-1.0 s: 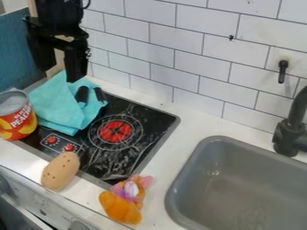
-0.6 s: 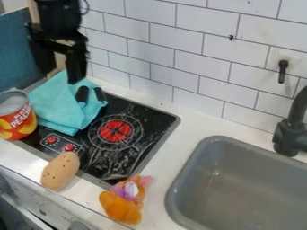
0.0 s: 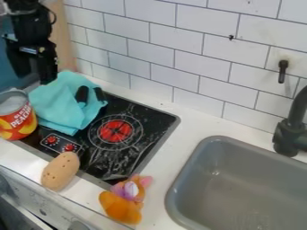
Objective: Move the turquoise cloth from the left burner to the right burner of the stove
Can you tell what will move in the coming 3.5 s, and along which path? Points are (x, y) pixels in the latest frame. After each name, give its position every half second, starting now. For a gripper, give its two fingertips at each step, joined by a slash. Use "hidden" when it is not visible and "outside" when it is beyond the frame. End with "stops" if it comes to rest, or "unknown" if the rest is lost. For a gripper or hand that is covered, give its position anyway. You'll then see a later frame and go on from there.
turquoise cloth: (66, 104) (66, 104) (66, 104) (68, 104) (78, 103) (118, 112) (126, 117) (127, 118)
black robot gripper: (24, 75)/(47, 83) (26, 78)/(49, 83) (34, 89)/(56, 92) (40, 101)/(63, 103) (55, 105)/(78, 106) (98, 116)/(122, 117) (109, 126)/(133, 130) (94, 101)/(119, 109)

